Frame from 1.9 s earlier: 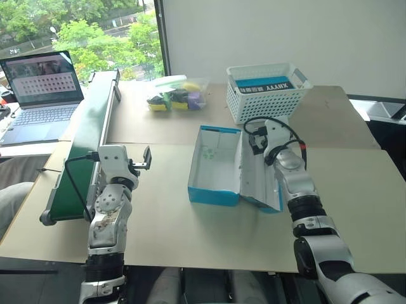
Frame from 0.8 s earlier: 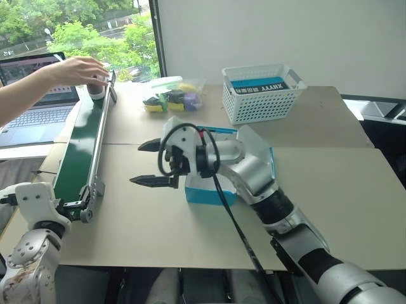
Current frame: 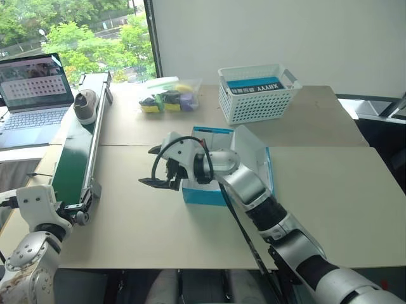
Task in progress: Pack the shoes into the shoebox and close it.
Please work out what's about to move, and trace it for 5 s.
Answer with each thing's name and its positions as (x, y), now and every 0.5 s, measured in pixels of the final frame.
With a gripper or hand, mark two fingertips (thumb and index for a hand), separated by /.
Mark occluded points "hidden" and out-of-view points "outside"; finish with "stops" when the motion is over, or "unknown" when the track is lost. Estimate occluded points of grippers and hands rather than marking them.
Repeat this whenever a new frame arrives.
grey sneaker with white sole: (86, 106) (82, 122) (76, 141) (73, 157) (71, 173) (70, 179) (72, 178) (89, 149) (138, 123) (156, 121) (163, 118)
left gripper: (51, 191)/(89, 189) (51, 189)/(89, 187) (48, 191)/(85, 188) (53, 189)/(80, 188) (59, 187)/(74, 188) (62, 185)/(72, 187) (63, 183)/(72, 185) (82, 156)/(90, 157) (127, 132)/(136, 134) (144, 132)/(152, 132) (149, 132)/(159, 134)
right gripper: (148, 152)/(138, 180) (148, 160)/(138, 187) (159, 168)/(152, 194) (159, 162)/(150, 188) (158, 157)/(148, 182) (159, 151)/(147, 175) (160, 147)/(148, 171) (164, 140)/(149, 153) (168, 137)/(156, 119) (159, 127)/(146, 109) (158, 122)/(150, 111)

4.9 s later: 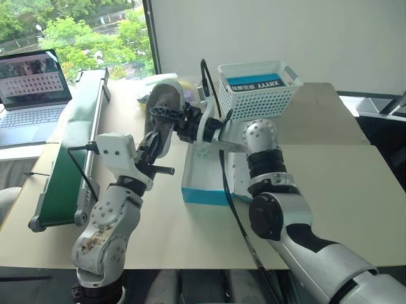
grey sneaker with white sole: (163, 118) (163, 117) (197, 135) (218, 150) (218, 157) stops
grey sneaker with white sole: hidden hidden hidden hidden hidden hidden hidden (81, 75) (84, 80) (83, 92) (79, 107)
left gripper: (151, 132)/(159, 133) (143, 132)/(163, 137) (147, 140)/(164, 145) (149, 146)/(165, 150) (148, 147)/(164, 150) (140, 148)/(157, 151) (103, 155)/(122, 155) (82, 161)/(102, 160) (76, 164)/(96, 163) (74, 168)/(94, 167) (67, 171)/(94, 170)
right gripper: (159, 122)/(150, 111) (157, 120)/(152, 113) (193, 136)/(189, 131) (216, 148)/(212, 144) (214, 147)/(211, 143) (198, 131)/(202, 127) (188, 138)/(182, 151) (183, 152)/(173, 173) (184, 159)/(174, 181) stops
human hand: outside outside outside outside outside outside outside (89, 76)/(93, 69) (49, 92)/(51, 85) outside outside

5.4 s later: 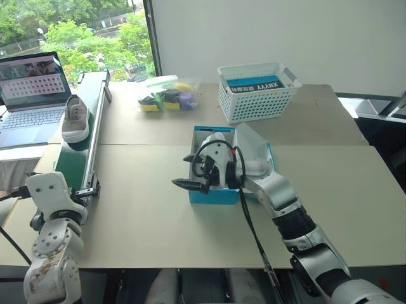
grey sneaker with white sole: (75, 120) (71, 139) (64, 164) (64, 172) (60, 152) (109, 132) (189, 127) (189, 131) (188, 136) (195, 132) (205, 135)
left gripper: (58, 174)/(94, 172) (43, 191)/(78, 189) (39, 194)/(73, 194) (47, 192)/(73, 190) (46, 176)/(71, 172) (93, 160)/(118, 156) (166, 154)/(189, 154) (165, 156)/(188, 156) (165, 158)/(187, 158) (164, 159)/(188, 164) (163, 162)/(189, 172)
right gripper: (183, 159)/(171, 181) (183, 159)/(172, 181) (185, 157)/(173, 179) (188, 153)/(175, 173) (188, 146)/(173, 163) (182, 143)/(167, 147) (175, 142)/(162, 130) (179, 134)/(170, 124) (183, 130)/(179, 123) (193, 126)/(189, 120) (201, 128)/(197, 123)

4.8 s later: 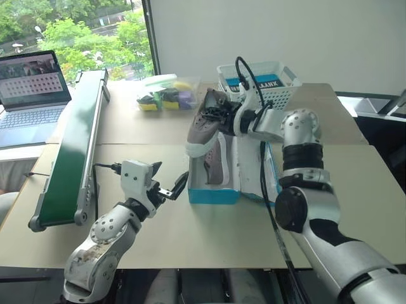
grey sneaker with white sole: (207, 123) (202, 153) (201, 159) (203, 150) (203, 143) (203, 153) (204, 157) stops
right gripper: (205, 118)/(201, 113) (195, 143)/(191, 139) (194, 150)/(188, 146) (198, 141)/(194, 138) (198, 134)/(194, 130) (199, 149)/(195, 146) (200, 155)/(195, 151) (200, 146)/(195, 142) (202, 131)/(198, 127) (205, 134)/(201, 131) (205, 145)/(201, 142)

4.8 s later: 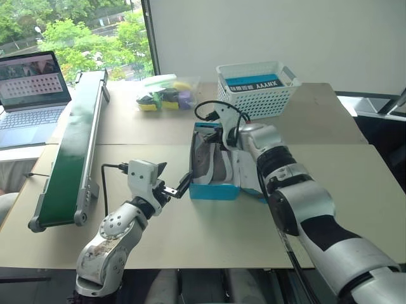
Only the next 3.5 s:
blue shoebox with hinged lid: (234, 162) (232, 162) (235, 162) (237, 163) (242, 162) (241, 154) (225, 154) (215, 158)
left gripper: (167, 162)/(192, 171) (166, 163)/(191, 171) (167, 161)/(191, 172) (168, 160)/(191, 173) (169, 159)/(191, 174) (170, 159)/(192, 174) (160, 159)/(183, 173) (150, 159)/(175, 171)
right gripper: (207, 141)/(203, 138) (202, 151)/(199, 148) (223, 179)/(220, 176) (244, 207)/(240, 204) (262, 202)/(258, 200) (273, 175)/(269, 173) (226, 164)/(222, 162) (192, 148)/(188, 144)

